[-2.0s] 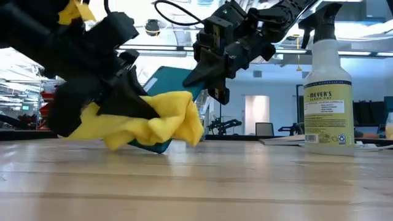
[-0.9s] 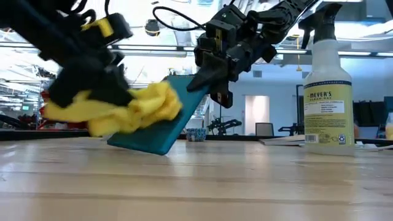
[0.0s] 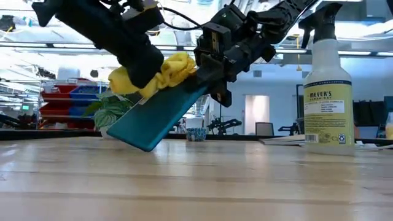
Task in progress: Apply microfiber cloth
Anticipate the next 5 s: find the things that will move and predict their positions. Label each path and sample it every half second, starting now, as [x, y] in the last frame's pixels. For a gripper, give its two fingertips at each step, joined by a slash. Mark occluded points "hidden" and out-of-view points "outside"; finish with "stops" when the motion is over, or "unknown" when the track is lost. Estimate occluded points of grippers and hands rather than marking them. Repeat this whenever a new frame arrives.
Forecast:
yellow microfiber cloth: [152, 76] [123, 103] [85, 120] [115, 104] [157, 116] [149, 143] stops
teal tablet: [158, 109] [163, 111] [171, 91] [193, 45] [206, 19] [196, 50] [187, 57] [171, 61] [148, 83] [135, 105] [135, 124]
left gripper: [154, 77]/[161, 70] [137, 100]/[140, 92] [106, 115]/[109, 109] [129, 97]/[134, 91] [174, 88]/[178, 81] [159, 62]/[163, 56] [149, 50]/[150, 45] [148, 78]/[146, 70] [117, 96]/[118, 88] [105, 107]/[110, 99] [120, 70]/[126, 65]
right gripper: [187, 85]/[193, 88] [192, 87]/[197, 89] [196, 68]/[202, 70] [209, 48]/[215, 50] outside [218, 32]/[223, 35] [210, 39]/[215, 41] [208, 35]/[211, 34] [211, 42]/[209, 36] [213, 45]/[209, 36] [219, 41]/[215, 32]

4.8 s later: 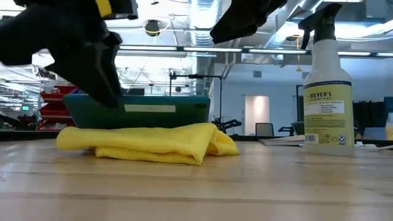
teal tablet: [138, 117] [130, 136] stops
left gripper: [114, 107]/[121, 101] [129, 14]/[133, 10] [98, 25]/[101, 21] [95, 35]/[94, 25] [97, 44]/[93, 33] [101, 46]/[97, 34] [107, 45]/[101, 36] [111, 62]/[108, 55] [113, 69]/[111, 63] [110, 61]/[107, 53] [108, 53]/[104, 44]
right gripper: [214, 44]/[210, 34] [227, 38]/[223, 29] [274, 6]/[275, 2] [316, 29]/[315, 17] [332, 40]/[341, 26] [332, 42]/[347, 28] stops

